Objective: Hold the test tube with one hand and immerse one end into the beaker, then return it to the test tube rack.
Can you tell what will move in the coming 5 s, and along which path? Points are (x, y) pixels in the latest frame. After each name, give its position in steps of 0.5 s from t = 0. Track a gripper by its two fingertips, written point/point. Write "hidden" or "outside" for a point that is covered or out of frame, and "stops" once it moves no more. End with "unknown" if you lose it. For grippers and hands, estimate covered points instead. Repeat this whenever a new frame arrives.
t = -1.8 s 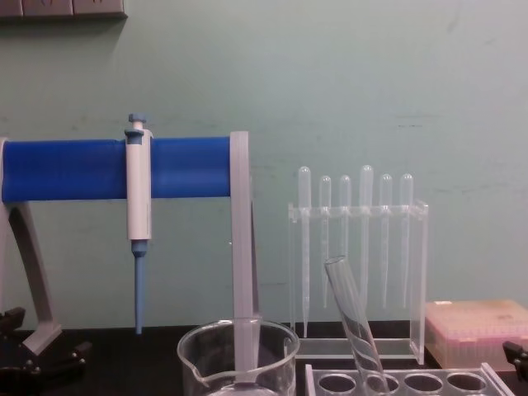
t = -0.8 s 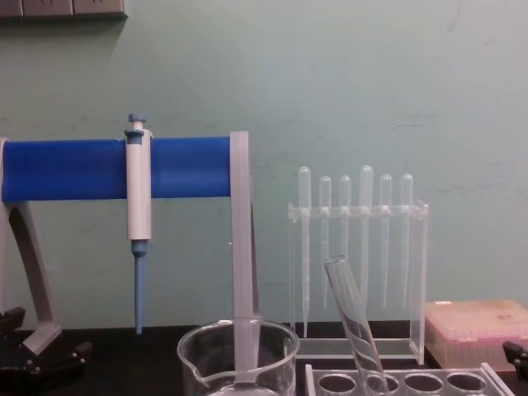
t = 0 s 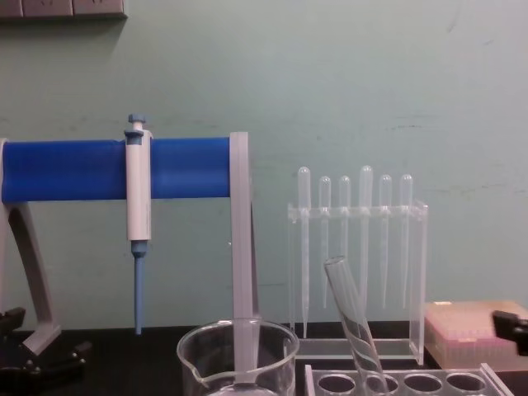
glass test tube: (370, 365) (370, 365) (370, 365) (371, 364) (374, 353) (382, 283) (388, 242) stops
robot's right gripper: (503, 326)/outside (386, 353)/(426, 296) (326, 348)/(367, 293) (323, 336)/(352, 302) (338, 311)/(349, 299) (360, 201)/(374, 195) (361, 189)/(375, 184) stops

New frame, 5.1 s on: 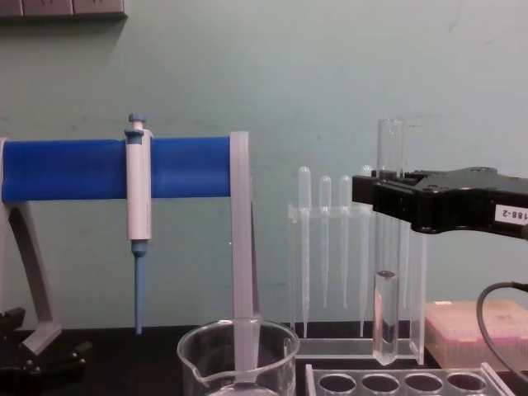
glass test tube: (388, 243) (388, 243) (388, 243) (388, 243) (352, 230) (307, 213) (262, 197) (239, 299) (241, 349) stops
robot's right gripper: (362, 190)/(375, 185) (362, 190)/(375, 185) (362, 190)/(375, 185) (362, 190)/(375, 185) (362, 190)/(375, 185) (352, 179)/(366, 174) (240, 147)/(254, 142) (213, 244)/(227, 238) (215, 299)/(229, 292) stops

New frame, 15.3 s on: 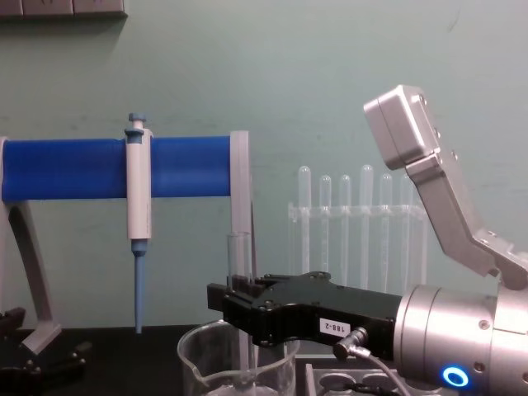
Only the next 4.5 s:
glass test tube: (242, 346) (242, 328) (264, 198) (352, 187) (385, 277) (380, 310) (374, 342) (373, 360) stops
robot's right gripper: (216, 296)/(230, 288) (216, 281)/(231, 274) (229, 122)/(245, 119) (333, 140)/(347, 136) (356, 226)/(370, 220) (341, 251)/(354, 244) (340, 290)/(353, 282) (328, 324)/(346, 311) (360, 339)/(406, 308) outside

